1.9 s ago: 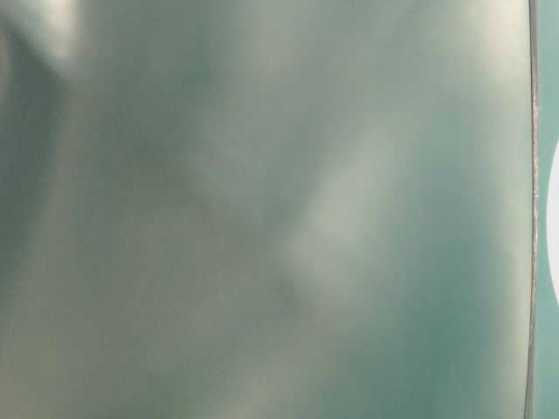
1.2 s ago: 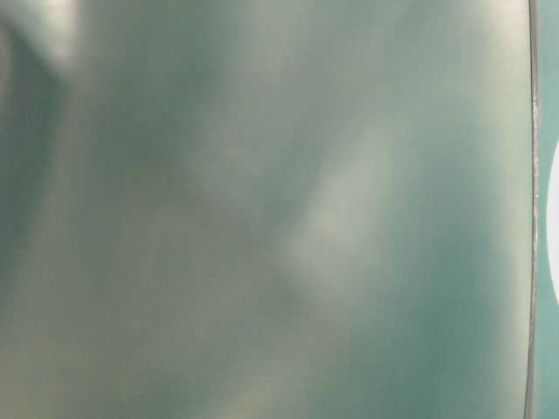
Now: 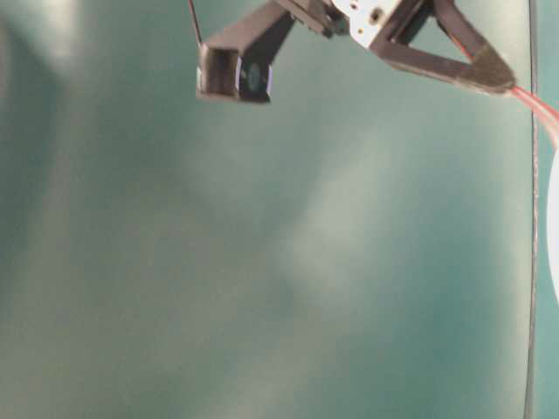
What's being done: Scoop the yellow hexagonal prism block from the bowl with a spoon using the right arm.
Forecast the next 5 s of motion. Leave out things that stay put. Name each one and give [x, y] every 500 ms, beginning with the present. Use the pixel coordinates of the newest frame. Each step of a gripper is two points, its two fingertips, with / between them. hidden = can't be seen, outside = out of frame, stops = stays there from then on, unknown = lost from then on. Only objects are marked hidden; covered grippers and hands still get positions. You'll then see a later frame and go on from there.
red plastic spoon: [538, 107] [552, 105] [555, 93] [556, 120] [556, 147] [556, 159] [548, 161] [528, 165] [543, 118] hidden hidden
robot gripper: [513, 84]/[509, 90] [550, 94]/[546, 105] [557, 94]/[557, 105] [557, 122]/[557, 131] [557, 150]/[557, 159] [557, 163]/[557, 171] [539, 158]/[540, 162] [483, 143]/[488, 139] [521, 113]/[521, 108] [557, 108]/[557, 103] [557, 142]/[557, 141]

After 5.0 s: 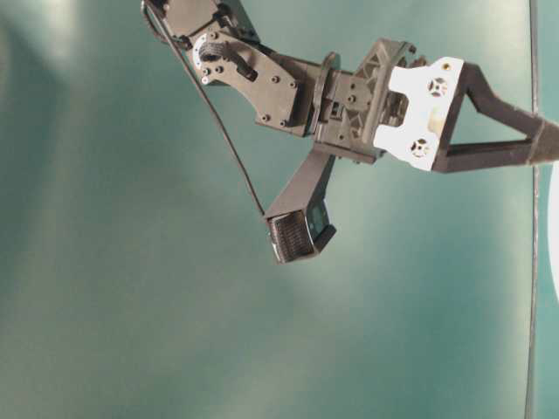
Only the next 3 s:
red plastic spoon: hidden hidden hidden [506, 233] [408, 258] [335, 215] [328, 212]
yellow hexagonal prism block: hidden hidden hidden hidden [402, 303] [326, 239] [318, 236]
robot gripper: [557, 144]/[557, 143] [546, 169]/[546, 167] [533, 194]/[533, 192] [486, 207]/[487, 205] [385, 202]/[392, 201] [316, 157]/[325, 155] [308, 154]/[318, 151]

